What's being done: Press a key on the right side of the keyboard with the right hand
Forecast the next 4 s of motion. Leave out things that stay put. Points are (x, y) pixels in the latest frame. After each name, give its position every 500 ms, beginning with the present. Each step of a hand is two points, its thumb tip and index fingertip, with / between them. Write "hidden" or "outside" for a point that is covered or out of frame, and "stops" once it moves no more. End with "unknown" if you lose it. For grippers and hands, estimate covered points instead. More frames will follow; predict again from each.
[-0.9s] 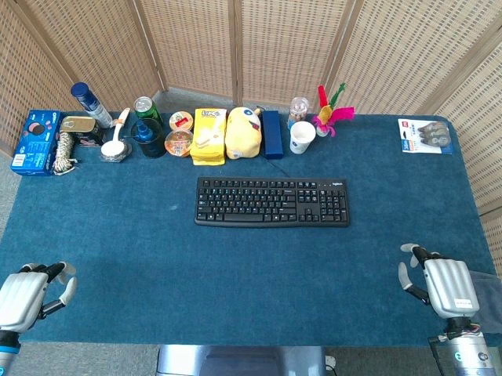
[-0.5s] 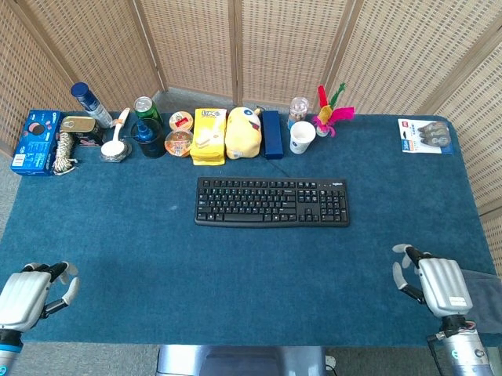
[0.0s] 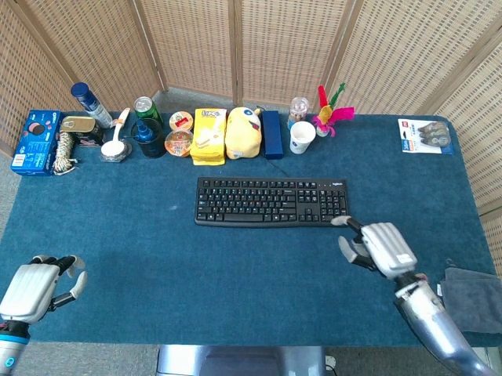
left robot hand: (85, 273)/(83, 266) (89, 271)/(88, 266) (94, 271)/(93, 266) (94, 271)/(93, 267) (93, 271)/(90, 268) (91, 272)/(89, 269) (89, 274)/(88, 270) (83, 278)/(83, 274) (76, 283)/(77, 277)
right robot hand: (341, 238)/(333, 222) (298, 208)/(292, 204) (294, 199)/(294, 196) (300, 200)/(301, 197) (299, 200)/(301, 198) (301, 199)/(302, 197) (306, 193)/(306, 188) (329, 201)/(325, 192) (380, 241)/(376, 227)

